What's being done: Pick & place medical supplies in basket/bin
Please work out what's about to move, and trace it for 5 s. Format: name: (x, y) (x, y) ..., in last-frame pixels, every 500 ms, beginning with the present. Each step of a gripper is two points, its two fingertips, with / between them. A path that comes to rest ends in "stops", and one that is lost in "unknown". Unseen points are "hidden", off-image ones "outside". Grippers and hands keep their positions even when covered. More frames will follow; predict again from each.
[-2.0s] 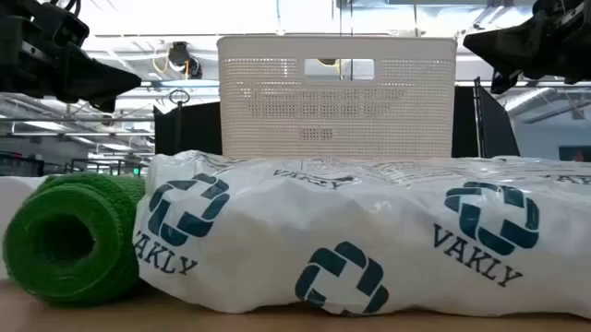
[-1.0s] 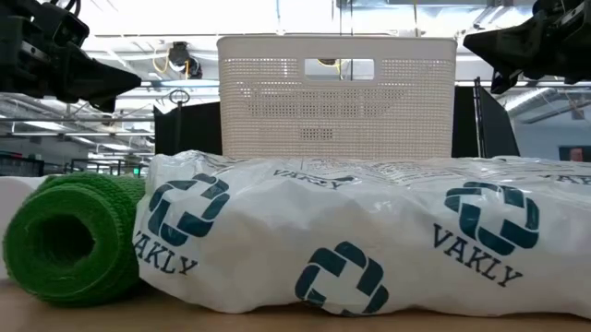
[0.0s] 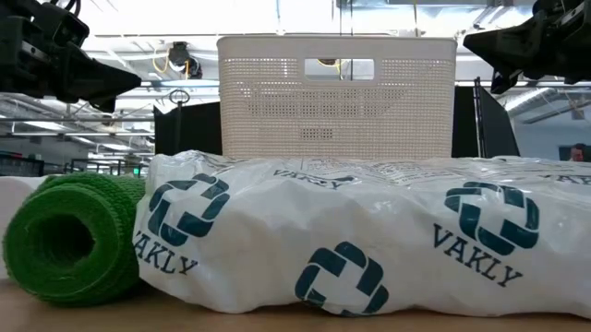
robot's left gripper: (140, 82)/(137, 80) (140, 82)/(137, 80) (140, 82)/(137, 80) (141, 82)/(138, 81) (141, 63)/(139, 61) (142, 50)/(139, 45) (152, 51)/(149, 46) (166, 13)/(161, 9) (181, 4)/(171, 3) (165, 51)/(120, 61) (160, 134)/(45, 184)

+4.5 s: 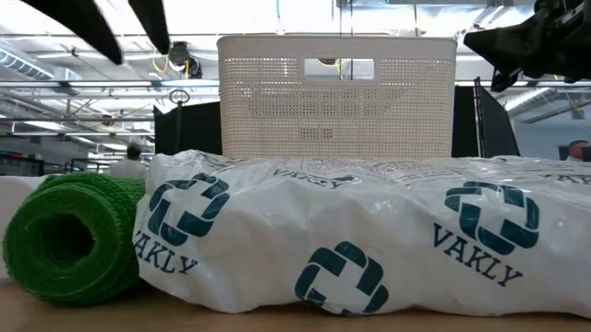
white gauze roll: (23, 224) (25, 223) (27, 222) (47, 150) (79, 71) (140, 40) (188, 24) hidden hidden hidden hidden
robot's left gripper: (165, 51)/(120, 61) (160, 134)/(45, 184) (126, 223)/(22, 256) (89, 237)/outside (121, 84)/(72, 90) (167, 49)/(156, 43) (205, 32)/(210, 22) (322, 57)/(327, 51) (356, 166)/(362, 163) (351, 203)/(357, 202) (349, 203)/(358, 201)

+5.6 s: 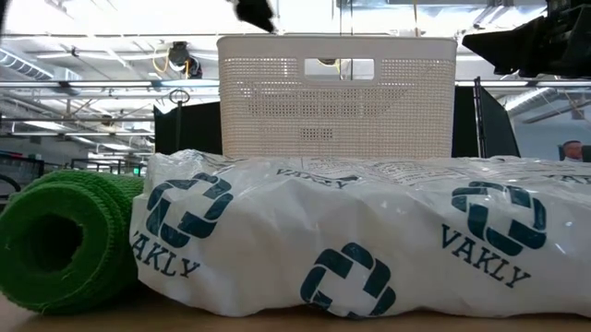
robot's left gripper: (275, 34)/(273, 22) (215, 53)/(215, 52) (185, 86)/(185, 86) (186, 84)/(185, 83) (187, 80)/(186, 78) stops
robot's right gripper: (463, 45)/(463, 45) (463, 45)/(463, 45) (462, 45)/(462, 45) (470, 7)/(470, 7) outside outside outside/(510, 53) (553, 77)/(554, 129) (554, 123)/(556, 186) (527, 104)/(525, 170) (498, 144)/(498, 148)

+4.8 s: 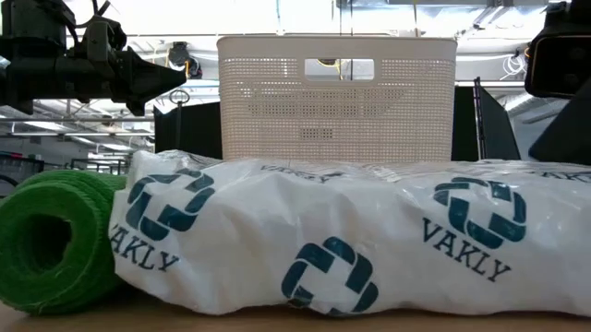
white Vakly package: (356, 235) (380, 210) (481, 75) (469, 10) hidden (312, 1) (323, 58) hidden hidden hidden hidden
green bandage roll: (83, 239) (85, 239) (111, 238) (121, 238) stops
robot's left gripper: (188, 77)/(187, 75) (188, 78)/(187, 76) (188, 80)/(187, 78) (188, 85)/(187, 82) (188, 92)/(187, 90) (188, 94)/(187, 92) (187, 100)/(187, 98) (188, 101)/(187, 99) (188, 99)/(188, 98) (188, 101)/(188, 100) (188, 104)/(188, 103)
robot's right gripper: (516, 133)/(515, 171) (490, 35)/(490, 36) outside outside outside outside outside (313, 117)/(313, 117) (325, 159)/(325, 159) (318, 108)/(320, 112) outside

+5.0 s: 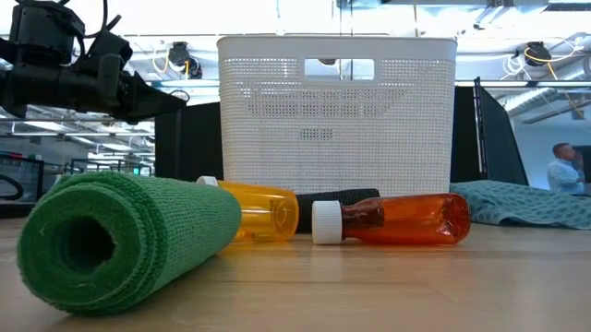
red medicine bottle with white cap: (393, 220) (393, 220) (393, 220) (393, 220) (393, 220) (393, 220) (393, 220) (393, 220) (394, 216) (403, 157) hidden
robot's left gripper: (188, 104)/(188, 103) (188, 106)/(188, 105) (188, 108)/(188, 107) (186, 118)/(186, 116) (205, 60)/(205, 60) outside (404, 68)/(436, 39) (402, 193)/(432, 196) (400, 232)/(427, 238) (422, 161)/(431, 155) outside
robot's right gripper: outside outside (437, 12)/(437, 12) (437, 54)/(437, 54) (448, 28)/(448, 28) (450, 30)/(450, 30) (461, 21)/(461, 21) stops

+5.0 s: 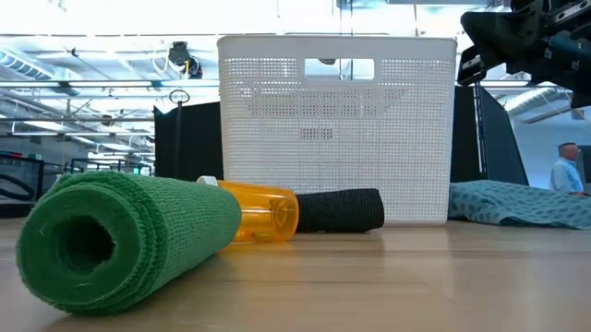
red medicine bottle with white cap: hidden (166, 2) (163, 32) (220, 23) (358, 85) hidden hidden hidden hidden hidden hidden
robot's left gripper: outside outside (173, 45)/(170, 32) (237, 7)/outside (360, 97)/(365, 90) (370, 163)/(376, 158) (367, 196)/(371, 192) (376, 187)/(384, 177) (322, 55)/(319, 41) (236, 53)/(236, 53) (196, 95)/(196, 95)

